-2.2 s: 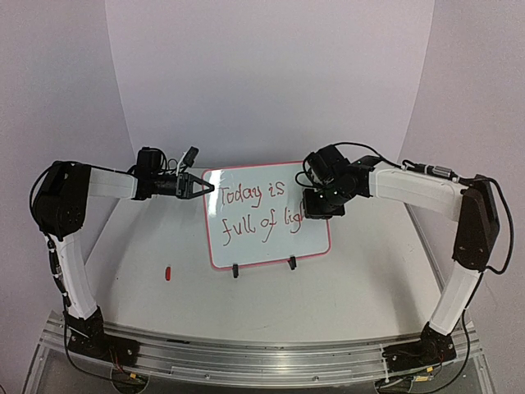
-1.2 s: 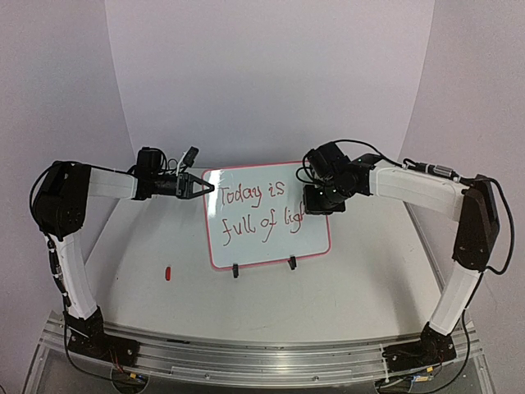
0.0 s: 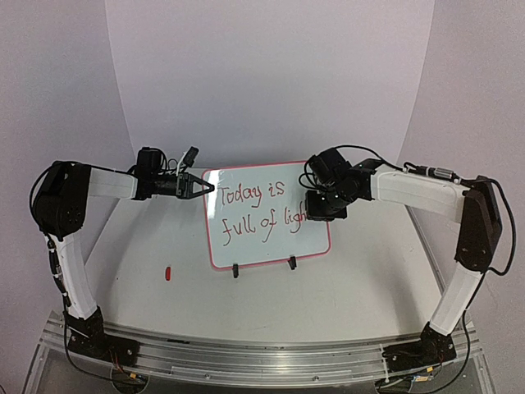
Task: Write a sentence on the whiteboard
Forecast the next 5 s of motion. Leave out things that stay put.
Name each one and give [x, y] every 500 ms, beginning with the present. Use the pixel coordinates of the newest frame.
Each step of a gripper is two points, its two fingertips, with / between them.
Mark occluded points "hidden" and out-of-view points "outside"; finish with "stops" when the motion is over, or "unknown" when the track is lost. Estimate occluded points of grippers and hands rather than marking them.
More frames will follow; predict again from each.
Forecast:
robot's right gripper: [312, 215]/[313, 215] [314, 214]/[315, 214] [317, 204]/[318, 204] [312, 210]/[314, 210] [312, 208]/[314, 208] [313, 210]/[314, 210] [315, 208]/[317, 208] [317, 208]/[318, 208] [319, 203]/[320, 203] [313, 204]/[315, 204] [315, 205]/[316, 205]

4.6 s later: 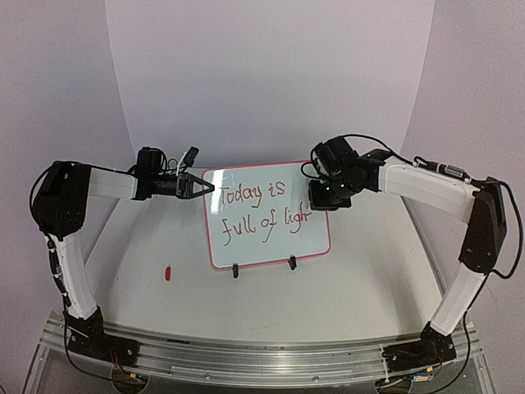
robot's right gripper: [314, 204]/[315, 204] [316, 205]/[317, 205] [316, 205]/[317, 205] [315, 206]/[317, 206] [315, 209]/[316, 209] [315, 212]/[317, 213] [316, 214]/[317, 214] [319, 214]/[320, 214] [319, 214]/[321, 214] [320, 214]/[321, 214] [323, 210]/[325, 210]

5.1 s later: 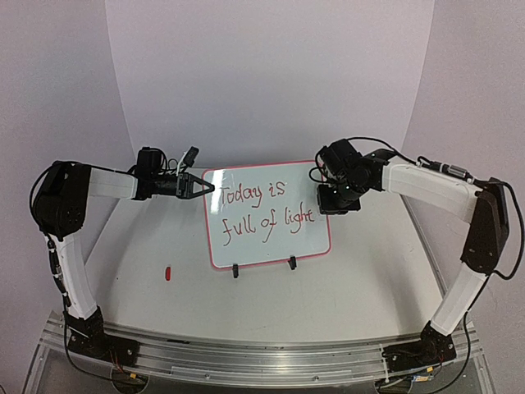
white marker pen: [328, 209] [327, 211] [326, 212] [326, 213] [333, 209] [344, 205] [346, 204] [346, 205] [345, 214] [343, 224] [343, 237]
robot's left gripper: [213, 189]/[213, 189] [213, 189]/[213, 189] [213, 189]/[213, 189] [213, 189]/[213, 189] [213, 189]/[213, 189] [213, 189]/[214, 189] [212, 190]/[215, 190] [193, 169]/[202, 172] [141, 112]/[165, 100] [130, 200]/[153, 181] [150, 262]/[168, 253]
robot's right gripper: [325, 209]/[326, 209] [324, 212]/[326, 212] [324, 215]/[325, 215] [324, 215]/[325, 215] [331, 208]/[332, 208] [341, 205]/[342, 204] [341, 205]/[342, 205] [340, 204]/[342, 204] [340, 214]/[341, 214] [339, 217]/[340, 218] [342, 240]/[343, 240]

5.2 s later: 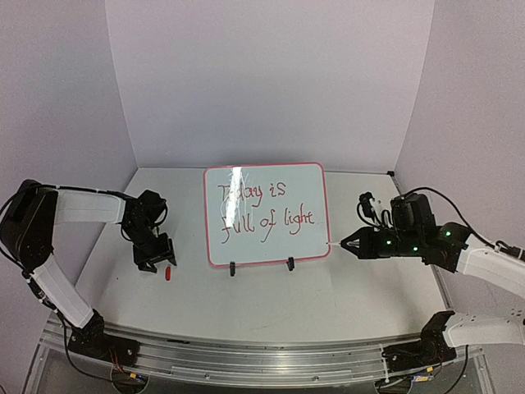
white marker pen: [344, 244] [346, 248] [347, 250] [339, 249] [301, 243] [248, 238] [211, 236] [207, 243] stops
red marker cap: [168, 273] [168, 273] [169, 273] [171, 259] [177, 241] [182, 241] [186, 241] stops
robot's left gripper: [155, 270]/[174, 263] [162, 274]/[174, 270] [165, 272]/[171, 271] [169, 267]/[171, 266] [167, 231]/[168, 229] [180, 242]/[181, 241] [182, 241]/[183, 239] stops
robot's right gripper: [343, 243]/[344, 243] [345, 248]/[345, 248] [346, 251]/[347, 251] [343, 252]/[344, 252] [288, 235]/[289, 234] [230, 242]/[231, 241] [210, 234]/[211, 234] [206, 242]/[207, 241] stops

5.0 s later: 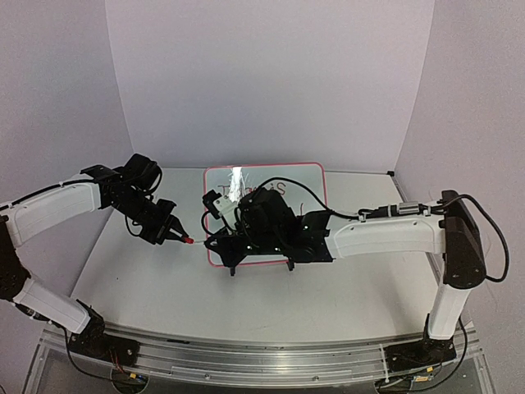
white marker pen: [208, 242] [207, 241] [203, 237] [201, 235] [203, 231] [196, 220] [191, 213] hidden hidden hidden hidden
red marker cap: [188, 240] [188, 240] [186, 237] [188, 233] [192, 230] [186, 218] [179, 209] hidden hidden hidden hidden
robot's left gripper: [185, 240]/[186, 238] [186, 241]/[187, 239] [185, 237]/[185, 236] [187, 235]/[187, 233] [193, 231]/[194, 230] [187, 211]/[187, 210] [183, 216]/[189, 205] [170, 221]/[192, 186] [151, 210]/[179, 186] [145, 214]/[173, 192] [142, 220]/[170, 198]
robot's right gripper: [208, 242]/[209, 241] [208, 241]/[209, 240] [204, 237]/[205, 237] [199, 235]/[200, 234] [200, 234]/[201, 233] [191, 213]/[192, 213] [189, 214]/[190, 214] [238, 223]/[239, 222] [345, 222]/[347, 221] [375, 244]/[377, 243] [375, 259]/[377, 259]

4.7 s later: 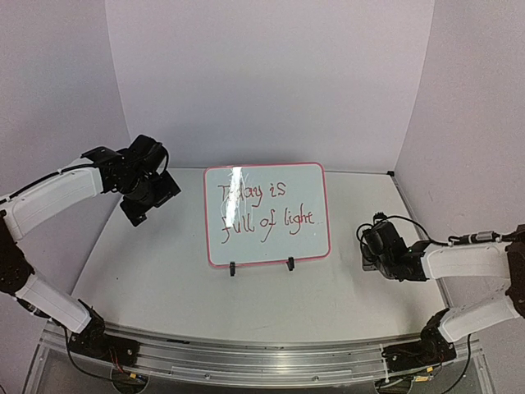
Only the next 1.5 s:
robot's left gripper: [145, 217]/[173, 195] [140, 220]/[168, 197] [138, 221]/[165, 197] [136, 222]/[164, 200]
robot's right gripper: [374, 250]/[375, 250] [376, 261]/[378, 262] [380, 269]/[385, 270] [374, 216]/[404, 223]

